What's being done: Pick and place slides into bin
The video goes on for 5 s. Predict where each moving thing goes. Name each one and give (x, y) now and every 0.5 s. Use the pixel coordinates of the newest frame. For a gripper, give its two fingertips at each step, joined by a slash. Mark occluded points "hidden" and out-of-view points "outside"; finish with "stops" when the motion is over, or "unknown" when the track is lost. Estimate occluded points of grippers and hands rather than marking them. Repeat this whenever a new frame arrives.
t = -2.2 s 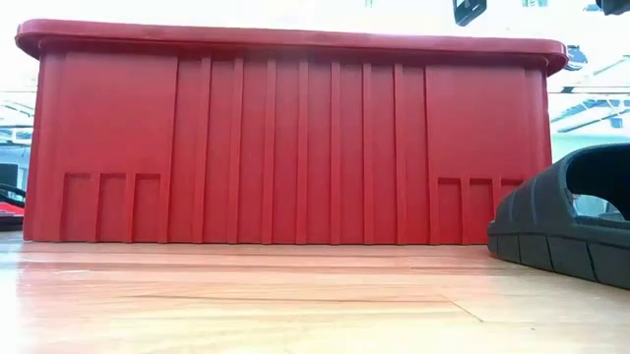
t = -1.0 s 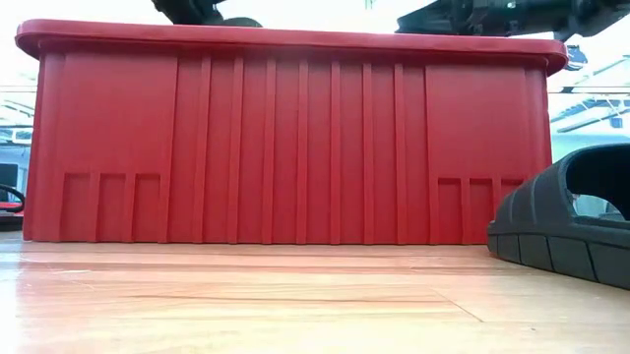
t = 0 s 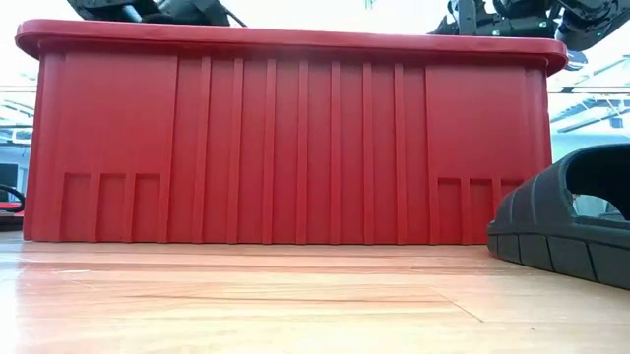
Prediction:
left gripper: (123, 88)/(113, 88) (114, 91)/(104, 91) (105, 93)/(95, 93) (133, 84)/(123, 84) (178, 88)/(168, 88) (210, 74)/(200, 76) (241, 54)/(232, 57) outside outside outside outside
right gripper: (406, 45)/(408, 55) (404, 45)/(407, 55) (402, 45)/(405, 55) (402, 45)/(405, 55) (402, 45)/(405, 55) (400, 39)/(402, 49) (400, 16)/(396, 30) outside outside outside outside

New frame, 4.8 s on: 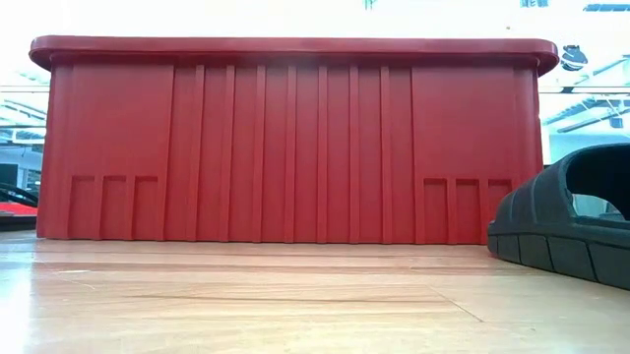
black slide sandal: (577, 217) (577, 217) (577, 217) (577, 217) (577, 216) (577, 213) (577, 211) (578, 202) (576, 194) (559, 161) (510, 98)
right gripper: outside outside outside outside outside outside (591, 192)/(612, 197) (591, 183)/(611, 187) (587, 174)/(606, 177) (568, 124)/(588, 128) (522, 49)/(541, 54)

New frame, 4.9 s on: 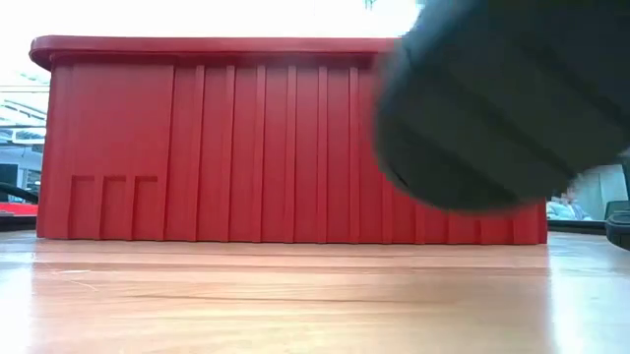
black slide sandal: (510, 98) hidden hidden hidden (376, 6) hidden hidden hidden hidden hidden hidden
left gripper: outside outside outside outside outside outside (225, 2)/(215, 9) (233, 20)/(224, 27) (240, 28)/(231, 35) (246, 30)/(238, 37) (248, 31)/(240, 38)
right gripper: (522, 49)/(541, 54) outside outside outside outside outside (369, 98)/(384, 98) (352, 133)/(366, 133) (344, 148)/(358, 148) (341, 159)/(355, 159) (340, 170)/(355, 170)

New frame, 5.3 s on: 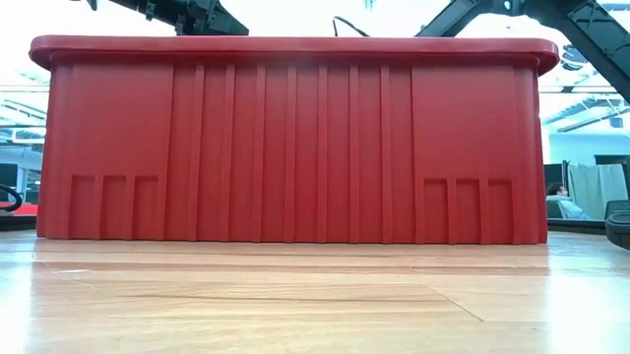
right gripper: (340, 177)/(354, 177) (340, 177)/(354, 177) (340, 177)/(354, 177) (338, 175)/(354, 175) (333, 177)/(358, 177) (327, 177)/(364, 177) (327, 177)/(366, 177) (327, 177)/(366, 177) (327, 177)/(366, 177) (317, 152)/(356, 152) (312, 123)/(351, 123)

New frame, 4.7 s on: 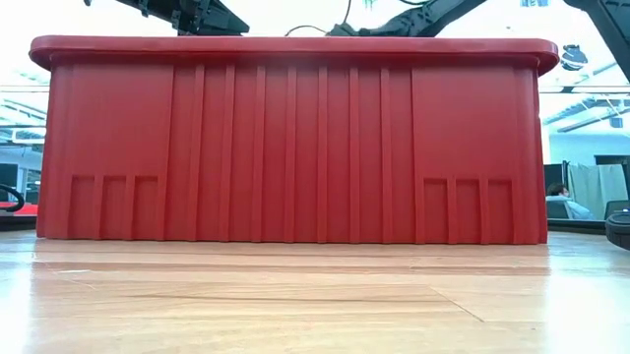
right gripper: (313, 143)/(352, 143) (311, 110)/(351, 110) (310, 84)/(349, 84) outside outside outside outside outside outside outside outside

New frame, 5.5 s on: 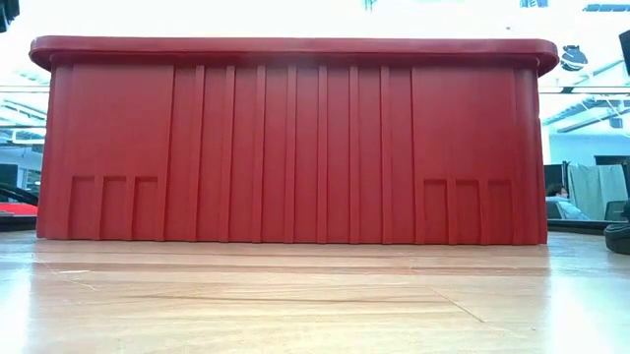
black slide sandal: (622, 233) (621, 232) (595, 196) hidden hidden hidden hidden hidden hidden hidden hidden
right gripper: outside outside (612, 152)/(628, 157) outside outside outside outside outside outside (324, 86)/(339, 88) (330, 118)/(345, 118)

